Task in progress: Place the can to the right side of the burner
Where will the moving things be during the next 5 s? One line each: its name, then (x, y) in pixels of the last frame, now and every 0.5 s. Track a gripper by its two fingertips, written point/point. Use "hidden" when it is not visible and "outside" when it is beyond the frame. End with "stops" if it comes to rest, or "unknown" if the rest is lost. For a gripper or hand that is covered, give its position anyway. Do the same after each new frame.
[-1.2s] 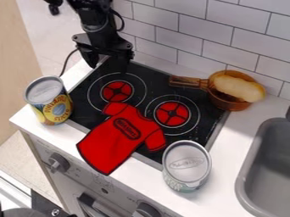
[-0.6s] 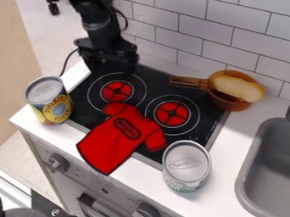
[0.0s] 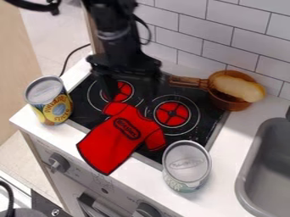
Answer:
pale green can with silver lid: (186, 166) (186, 166) (186, 166) (187, 165) (193, 159) (191, 139) (186, 125) (174, 112) (165, 104) (163, 104) (162, 104)
black robot gripper: (111, 100)/(149, 105) (128, 134)/(168, 141) (150, 179)/(194, 191) (165, 196)/(209, 209) (182, 194)/(227, 208) (171, 165)/(215, 167) (165, 150)/(208, 148) (157, 137)/(196, 128) (150, 130)/(187, 118) (145, 122)/(182, 118) (139, 114)/(177, 118)

